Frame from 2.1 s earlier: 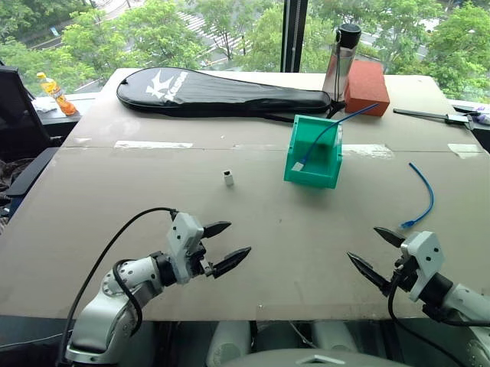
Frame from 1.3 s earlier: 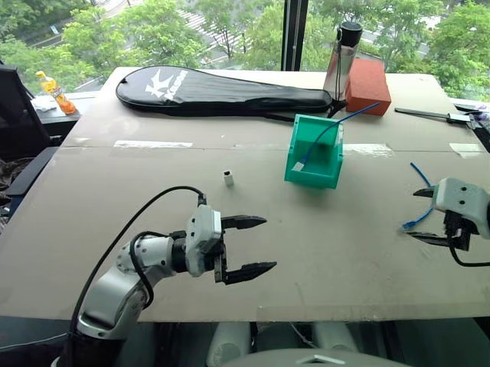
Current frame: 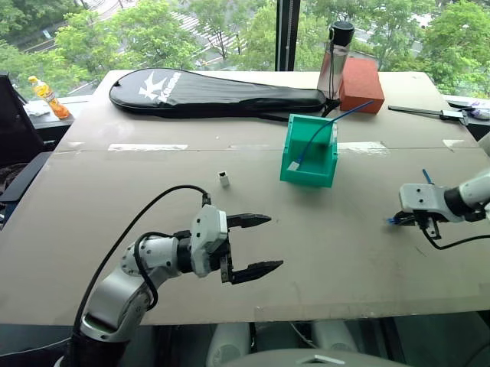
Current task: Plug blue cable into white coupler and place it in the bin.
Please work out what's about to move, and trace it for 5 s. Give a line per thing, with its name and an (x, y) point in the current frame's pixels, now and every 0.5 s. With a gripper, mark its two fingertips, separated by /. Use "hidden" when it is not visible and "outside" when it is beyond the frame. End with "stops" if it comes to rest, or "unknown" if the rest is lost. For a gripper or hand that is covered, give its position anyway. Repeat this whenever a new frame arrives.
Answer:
blue network cable: (425, 203) (356, 204) (353, 206) (356, 206) (355, 202) (367, 185) (379, 169) (379, 159) (376, 152) (372, 145) (371, 143)
left gripper: (272, 219)/(283, 261) (247, 217)/(260, 256) (244, 214)/(258, 250) (266, 195)/(276, 229) (301, 186)/(307, 216) (312, 182)/(316, 200) (323, 177)/(325, 183) (324, 171)/(327, 178) (322, 166)/(325, 175) (320, 161)/(324, 171) (247, 159)/(261, 181)
right gripper: (393, 217)/(393, 222) (319, 215)/(320, 222) (316, 201)/(315, 222) (345, 182)/(332, 222) (393, 213)/(374, 248) (380, 207)/(358, 226) (367, 202)/(341, 203) (350, 181)/(334, 180) (338, 169)/(328, 171) (325, 158)/(322, 162) (325, 159)/(322, 162)

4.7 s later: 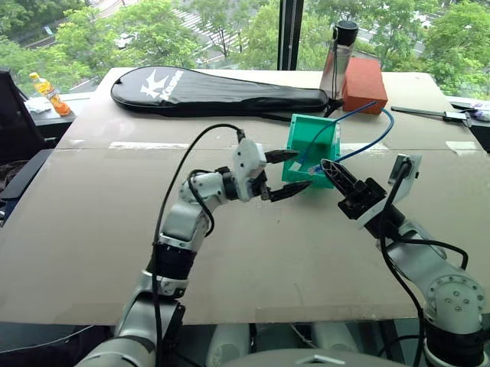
blue network cable: (371, 144) (372, 141) (371, 147) (371, 133) (325, 128) (302, 143) (281, 153) (280, 153) (279, 154) (273, 162) (265, 171)
white coupler: hidden (228, 178) (225, 179) (245, 183) (294, 198) (291, 209) stops
left gripper: (300, 153)/(313, 181) (211, 164)/(227, 180) (220, 167)/(234, 183) (248, 179)/(254, 188) (299, 199)/(303, 206) (295, 209)/(299, 216) stops
right gripper: (324, 159)/(321, 162) (325, 158)/(322, 161) (325, 163)/(322, 166) (322, 161)/(319, 165) (308, 176)/(304, 180) (300, 186)/(298, 192) (289, 194)/(287, 200) (290, 195)/(288, 201) (291, 195)/(289, 202) (290, 198)/(289, 205) (288, 201)/(288, 210)

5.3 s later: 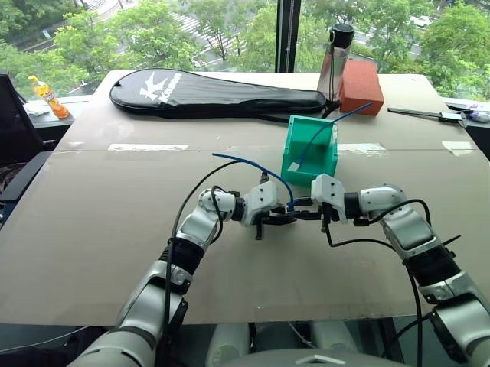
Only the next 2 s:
blue network cable: (263, 170) (256, 111) (283, 88) (301, 121) (301, 136)
white coupler: (290, 212) (292, 170) (309, 155) (317, 165) (315, 168)
left gripper: (294, 212)/(297, 219) (297, 171)/(300, 178) (316, 147)/(320, 152) (311, 135)/(324, 145) (265, 147)/(283, 165)
right gripper: (287, 203)/(286, 214) (349, 186)/(325, 217) (405, 196)/(364, 222) (418, 192)/(375, 217) (417, 186)/(383, 213)

